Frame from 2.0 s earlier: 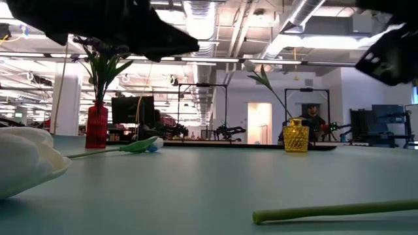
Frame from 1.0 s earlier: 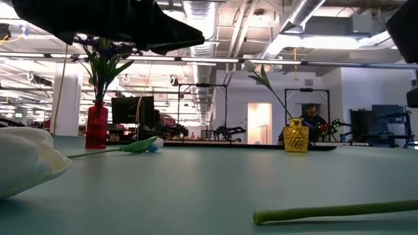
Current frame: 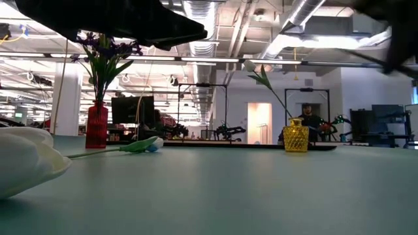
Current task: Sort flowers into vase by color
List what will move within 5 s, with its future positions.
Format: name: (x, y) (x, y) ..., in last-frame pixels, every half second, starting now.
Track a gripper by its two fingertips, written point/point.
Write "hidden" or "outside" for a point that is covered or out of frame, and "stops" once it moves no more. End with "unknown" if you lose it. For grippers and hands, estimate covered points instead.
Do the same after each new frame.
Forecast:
white tulip: (398, 67) (368, 62) (337, 56) (321, 58) (316, 65) (314, 68) (313, 68) (312, 69) (313, 70) (313, 75) (307, 83)
robot's left gripper: (208, 35)/(205, 31) (208, 36)/(205, 32) (206, 43)/(203, 40) (205, 46)/(202, 43) (203, 62)/(201, 61) (202, 66)/(200, 64) (203, 68)/(201, 67) stops
robot's right gripper: (390, 78)/(389, 78) (316, 53)/(316, 52) (323, 50)/(323, 50) (317, 58)/(317, 58) (317, 64)/(316, 64) (312, 74)/(311, 74) (316, 68)/(315, 68) (312, 68)/(312, 68) (314, 68)/(314, 68) (315, 69)/(315, 69) (313, 77)/(311, 77)

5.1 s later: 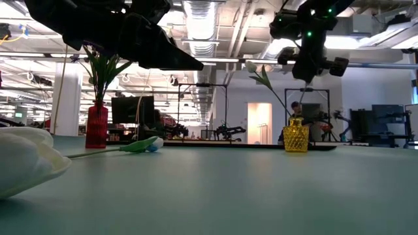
white tulip: (306, 85) (302, 89) (300, 91) (300, 94) (299, 97) stops
robot's right gripper: (310, 80)/(308, 80) (303, 87)/(302, 87) (302, 92)/(301, 92) (302, 94)/(298, 93) (300, 92)/(290, 88) (310, 93)/(300, 88) (321, 75)/(317, 74) (312, 74)/(315, 75) (296, 81)/(300, 87) (286, 79)/(289, 87) (303, 91)/(308, 96)

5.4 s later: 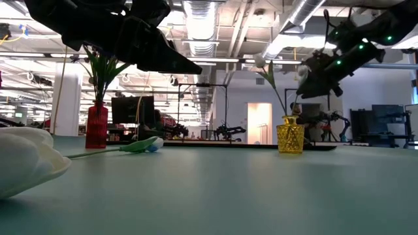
white tulip: (296, 101) (287, 99) (281, 98) stops
blue tulip: (121, 149) (121, 149) (121, 149) (124, 149) (132, 147) (140, 144) (186, 100) (257, 28) (294, 34) (288, 50) (284, 51)
robot's left gripper: (202, 72)/(200, 72) (201, 73)/(199, 73) (201, 74)/(200, 72) (155, 108)/(160, 105) (119, 145)/(127, 144) (117, 161)/(121, 162) (214, 90)/(214, 90) (254, 8)/(254, 8) (303, 29)/(303, 29) (290, 44)/(290, 44) (288, 45)/(288, 45)
robot's right gripper: (296, 94)/(302, 99) (283, 81)/(287, 87) (292, 96)/(296, 100) (299, 83)/(299, 90) (305, 67)/(297, 76) (313, 59)/(303, 70) (337, 82)/(329, 90) (344, 103)/(339, 107) (350, 107)/(344, 111) (359, 112)/(352, 117) (355, 107)/(349, 113)

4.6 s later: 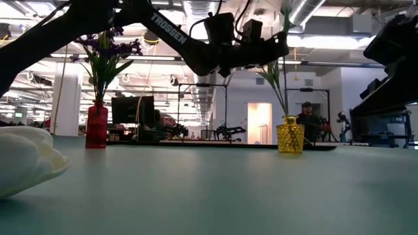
blue tulip: (285, 52) (284, 50) (286, 57) (289, 71) (295, 77) (303, 87) (304, 92) stops
robot's left gripper: (289, 46)/(289, 46) (288, 45)/(288, 45) (288, 45)/(288, 45) (291, 54)/(291, 54) (298, 75)/(299, 74) (292, 86)/(299, 84) (288, 74)/(293, 70) (187, 61)/(182, 48) (39, 63)/(12, 38) outside outside
robot's right gripper: (359, 112)/(352, 117) (354, 106)/(348, 112) (354, 105)/(348, 111) (353, 102)/(347, 109) (354, 104)/(348, 110) (354, 104)/(348, 110) (354, 104)/(348, 110) (355, 104)/(347, 108) (356, 105)/(346, 107) (355, 98)/(345, 100) (356, 98)/(346, 100)

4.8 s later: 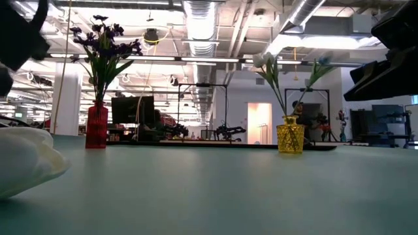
white tulip: (24, 161) (36, 163) (142, 98) (247, 33) (287, 20) (284, 43) (280, 66) (279, 81) (275, 86) stops
robot's left gripper: outside outside (240, 14)/(240, 14) outside (288, 17)/(288, 17) (289, 36)/(289, 36) (283, 55)/(283, 55) (276, 81)/(282, 76) (259, 83)/(269, 76) (217, 62)/(226, 60) (205, 6)/outside
robot's right gripper: (356, 98)/(345, 100) (356, 98)/(346, 100) (356, 98)/(346, 100) (359, 103)/(349, 107) (365, 111)/(355, 114) (366, 110)/(356, 114) (365, 107)/(355, 112) (362, 99)/(352, 104) (359, 84)/(349, 91) (344, 62)/(334, 68) (305, 66)/(301, 69)

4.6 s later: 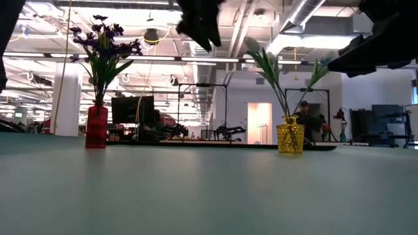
robot's left gripper: (213, 53)/(221, 50) outside (176, 18)/(176, 11) (134, 47)/(132, 37) (124, 63)/(121, 54) (122, 70)/(120, 63) (121, 75)/(118, 69) (111, 103)/(106, 102) (110, 94)/(106, 91) (110, 83)/(106, 78) (110, 83)/(106, 78)
robot's right gripper: (338, 65)/(330, 70) (298, 65)/(295, 69) (284, 63)/(282, 68) (297, 64)/(295, 68) (318, 62)/(316, 66) (323, 82)/(321, 86) (323, 94)/(322, 98) (328, 105)/(327, 107) stops

